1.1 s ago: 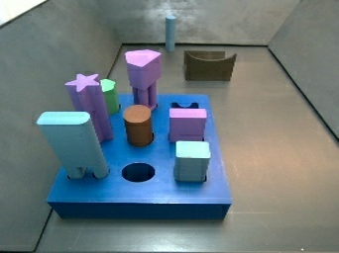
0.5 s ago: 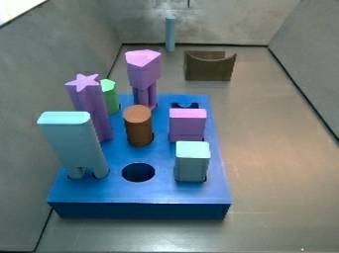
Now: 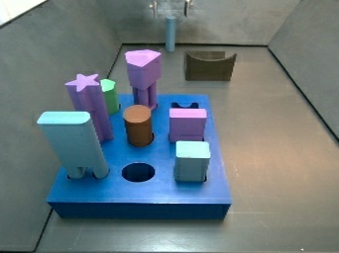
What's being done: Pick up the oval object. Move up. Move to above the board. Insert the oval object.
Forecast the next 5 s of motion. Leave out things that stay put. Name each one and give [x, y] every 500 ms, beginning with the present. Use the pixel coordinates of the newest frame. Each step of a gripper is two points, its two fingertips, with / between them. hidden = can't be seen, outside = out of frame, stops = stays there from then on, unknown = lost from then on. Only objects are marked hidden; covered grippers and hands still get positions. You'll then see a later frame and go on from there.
light blue oval peg: [170, 33] [170, 33] [170, 34] [170, 30] [172, 26] [173, 22] [173, 11] [174, 1] hidden hidden hidden
gripper: [185, 17]/[159, 19] [184, 27]/[161, 30] [178, 32]/[164, 33] [178, 32]/[168, 33] [179, 33]/[168, 34] [180, 21]/[169, 22] [181, 8]/[169, 9] outside outside outside outside

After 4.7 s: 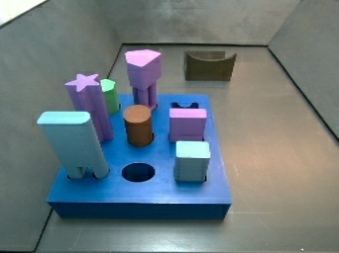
light blue oval peg: hidden hidden hidden hidden hidden [169, 3] [166, 36] [162, 58] [160, 79] [158, 101] [153, 124]
gripper: outside outside outside outside outside outside [184, 34]/[152, 29] [175, 64]/[153, 54] [153, 78]/[143, 63] [140, 102]/[141, 83] [151, 137]/[155, 116]

